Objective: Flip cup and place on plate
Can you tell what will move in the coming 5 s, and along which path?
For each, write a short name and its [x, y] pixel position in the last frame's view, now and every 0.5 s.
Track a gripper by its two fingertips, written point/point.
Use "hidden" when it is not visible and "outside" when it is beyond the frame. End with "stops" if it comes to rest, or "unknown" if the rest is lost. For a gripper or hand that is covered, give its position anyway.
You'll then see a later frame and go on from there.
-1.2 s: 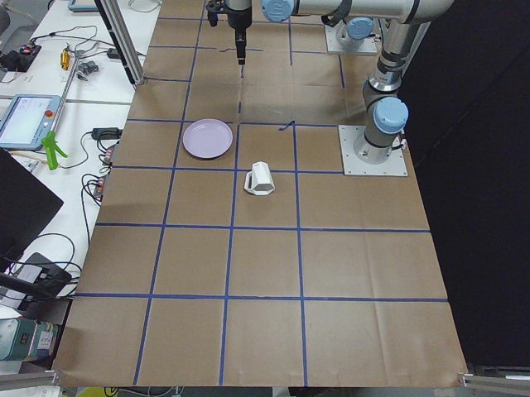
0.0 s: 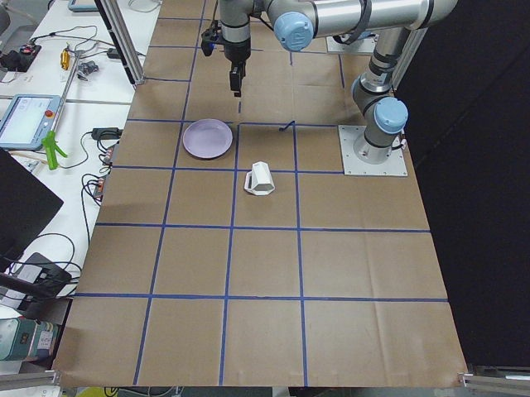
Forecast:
white faceted cup: [260, 179] [260, 179] [260, 179] [260, 179] [260, 179] [259, 179] [258, 179] [248, 163] [235, 141] [225, 137] [215, 133]
robot gripper: [238, 97]/[237, 90] [244, 138]/[246, 131] [250, 180]/[256, 171] [254, 184]/[258, 174] [257, 184]/[259, 173] [259, 182]/[260, 173] [259, 177]/[260, 172] [249, 161]/[249, 158] [234, 141]/[235, 138] [226, 136]/[225, 132] [217, 130]/[215, 127]

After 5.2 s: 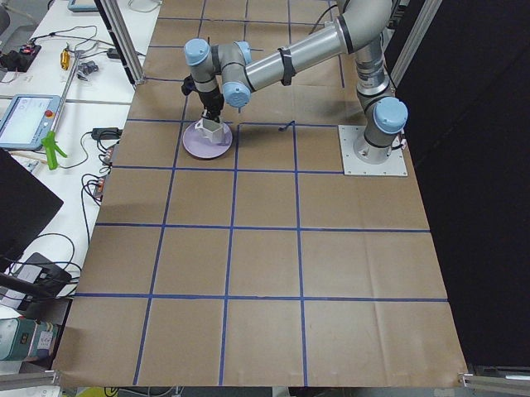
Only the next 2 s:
robot gripper: [213, 127]/[211, 124] [215, 127]/[211, 123] [216, 119]/[211, 114] [218, 106]/[213, 100] [219, 94]/[214, 88]

